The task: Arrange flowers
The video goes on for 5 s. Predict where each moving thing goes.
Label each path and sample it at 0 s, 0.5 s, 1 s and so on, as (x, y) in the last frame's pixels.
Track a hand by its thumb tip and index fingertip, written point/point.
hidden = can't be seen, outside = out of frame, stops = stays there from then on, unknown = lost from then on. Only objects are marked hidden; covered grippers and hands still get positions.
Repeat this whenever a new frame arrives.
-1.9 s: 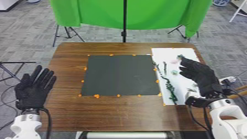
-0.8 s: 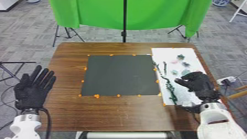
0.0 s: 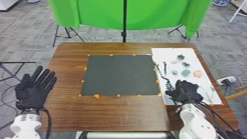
leafy green sprig: (171, 92) (169, 92) (169, 92) (159, 84) (125, 80) (105, 81) (99, 83) (98, 85) (97, 86) (96, 86) hidden
left hand: (27, 75)/(41, 67) (27, 75)/(41, 67) (29, 75)/(42, 68) (30, 76)/(42, 68) (36, 76)/(49, 69) (42, 71)/(54, 64) (46, 67)/(58, 61) (42, 68)/(54, 62) (40, 70)/(52, 63) stops
right hand: (166, 92)/(178, 81) (167, 95)/(171, 81) (167, 95)/(173, 83) (158, 81)/(165, 74) (122, 76)/(130, 64) (103, 78)/(106, 66) (96, 83)/(101, 73) (96, 83)/(102, 72) (95, 85)/(100, 75) (93, 89)/(97, 79) (93, 89)/(97, 79)

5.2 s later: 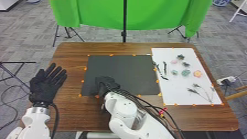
thin branched sprig with buds: (203, 92) (203, 92) (203, 92) (203, 92) (203, 92) (203, 92) (203, 92) (203, 92) (201, 93) (178, 85) (154, 77)
left hand: (42, 70)/(54, 64) (41, 71)/(53, 64) (40, 71)/(51, 65) (38, 72)/(50, 65) (34, 74)/(47, 67) (30, 77)/(43, 69) (27, 78)/(41, 71) (29, 79)/(43, 72) (30, 80)/(44, 72) (34, 77)/(47, 70) (37, 75)/(49, 68)
right hand: (93, 90)/(97, 79) (92, 87)/(96, 77) (91, 85)/(96, 75) (98, 84)/(103, 75) (135, 91)/(143, 82) (172, 97)/(183, 89) (202, 102)/(216, 93) (204, 96)/(216, 87) (203, 94)/(212, 85) (179, 86)/(188, 76) (156, 78)/(164, 68)

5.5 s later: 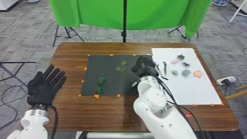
thin branched sprig with buds: (130, 70) (126, 75) (122, 81) (118, 84) (117, 84) stops
left hand: (40, 72)/(52, 66) (40, 72)/(52, 65) (41, 71)/(53, 65) (41, 71)/(54, 65) (41, 72)/(54, 66) (40, 73)/(53, 67) (39, 74)/(52, 68) (36, 77)/(50, 70) (37, 77)/(50, 70) stops
right hand: (132, 69)/(139, 59) (127, 74)/(135, 63) (121, 78)/(130, 67) (118, 82)/(127, 72) (116, 86)/(124, 76) (115, 86)/(122, 75) (126, 77)/(137, 66) (165, 67)/(177, 58) (164, 68)/(175, 59) (162, 69)/(171, 59) (159, 70)/(165, 59)

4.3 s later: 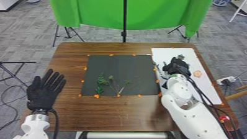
dark forked stem: (161, 70) (161, 70) (158, 72) (161, 75) (147, 81) (138, 85) stops
left hand: (37, 77)/(51, 70) (38, 77)/(52, 70) (39, 77)/(52, 70) (40, 79)/(52, 72) (42, 80)/(54, 73) (42, 79)/(54, 73) (41, 79)/(53, 73) (39, 81)/(51, 73) (42, 81)/(53, 74) stops
right hand: (163, 69)/(173, 59) (160, 69)/(166, 59) (158, 70)/(162, 59) (162, 72)/(170, 62) (150, 77)/(158, 69) (143, 82)/(149, 76) (141, 82)/(149, 77) (143, 85)/(154, 77) (141, 90)/(150, 80) (137, 90)/(145, 80) (151, 80)/(159, 71)

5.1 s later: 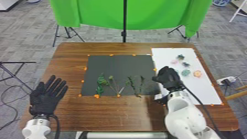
small light blue flower: (176, 72) (176, 72) (176, 72) hidden (135, 65) (93, 71) (95, 81) hidden (95, 84) stops
left hand: (41, 83)/(54, 76) (43, 82)/(55, 76) (46, 80)/(58, 73) (46, 76)/(58, 70) (46, 77)/(58, 71) (46, 75)/(58, 69) (48, 72)/(60, 67) (48, 72)/(60, 67) (44, 75)/(57, 69) (40, 79)/(52, 73) (40, 80)/(53, 74)
right hand: (153, 79)/(161, 70) (171, 76)/(172, 67) (173, 75)/(174, 68) (172, 75)/(173, 65) (135, 67)/(135, 57) (94, 73)/(90, 63) (93, 82)/(88, 74) (93, 83)/(88, 74) (94, 82)/(93, 70) (159, 68)/(160, 58) (184, 74)/(188, 63)

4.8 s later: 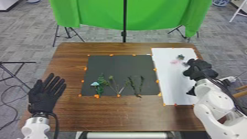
large teal flower: (186, 73) (186, 73) (186, 73) hidden hidden hidden (102, 68) (103, 71) (104, 75) stops
left hand: (39, 80)/(52, 74) (41, 81)/(53, 74) (43, 81)/(55, 75) (44, 82)/(56, 76) (44, 82)/(56, 75) (46, 80)/(58, 74) (47, 78)/(59, 72) (49, 77)/(60, 71) (49, 77)/(61, 71) (46, 80)/(58, 74) (45, 82)/(57, 76)
right hand: (184, 73)/(188, 63) (185, 74)/(188, 64) (184, 75)/(187, 66) (180, 77)/(182, 68) (165, 74)/(167, 64) (139, 73)/(139, 63) (112, 72)/(111, 62) (101, 72)/(99, 62) (102, 69)/(100, 59) (135, 62)/(132, 51) (180, 69)/(181, 58)

